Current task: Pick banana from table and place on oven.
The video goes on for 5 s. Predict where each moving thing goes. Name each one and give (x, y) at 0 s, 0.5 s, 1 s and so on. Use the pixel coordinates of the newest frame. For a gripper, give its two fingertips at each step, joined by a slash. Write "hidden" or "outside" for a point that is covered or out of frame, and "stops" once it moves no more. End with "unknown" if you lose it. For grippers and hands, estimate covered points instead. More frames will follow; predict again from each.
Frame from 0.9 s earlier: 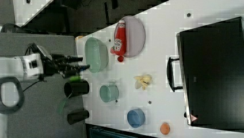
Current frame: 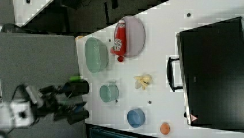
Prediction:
peeled toy banana: (143, 81) (143, 81) (143, 81) (143, 80) (144, 79) (138, 78) (112, 75) (86, 73) (144, 80) (197, 84) (202, 81)
black robot gripper: (70, 88)/(86, 103) (102, 81)/(115, 94) (132, 74)/(141, 85) (135, 76)/(143, 84) (138, 77)/(144, 82) (136, 78)/(140, 81) (108, 75)/(114, 80) (81, 72)/(89, 79) (139, 79)/(147, 86) (190, 83)/(199, 89) (188, 78)/(201, 83)

